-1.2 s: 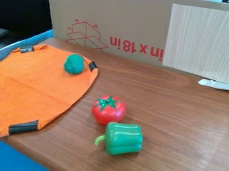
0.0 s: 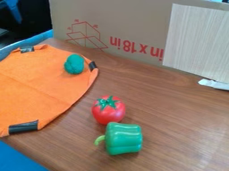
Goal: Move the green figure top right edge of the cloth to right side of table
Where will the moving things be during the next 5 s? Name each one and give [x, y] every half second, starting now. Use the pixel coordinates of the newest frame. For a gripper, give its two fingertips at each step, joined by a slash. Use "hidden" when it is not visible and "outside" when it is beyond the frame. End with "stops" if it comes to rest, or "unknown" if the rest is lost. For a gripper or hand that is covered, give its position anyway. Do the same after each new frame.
green toy broccoli: [74, 64] [74, 64] [74, 64] [75, 64] [76, 64] [76, 66] [79, 66] [91, 62] [109, 65] [128, 80] [136, 85]
black robot gripper: [0, 36]/[20, 22] [27, 42]/[49, 30] [44, 50]/[62, 38] [55, 58]/[71, 46] [65, 66]/[81, 54] [67, 68]/[80, 58] [70, 67]/[82, 58] [80, 62]/[93, 53] [99, 65]/[112, 55] [117, 77]/[130, 67] [119, 69]/[135, 58]

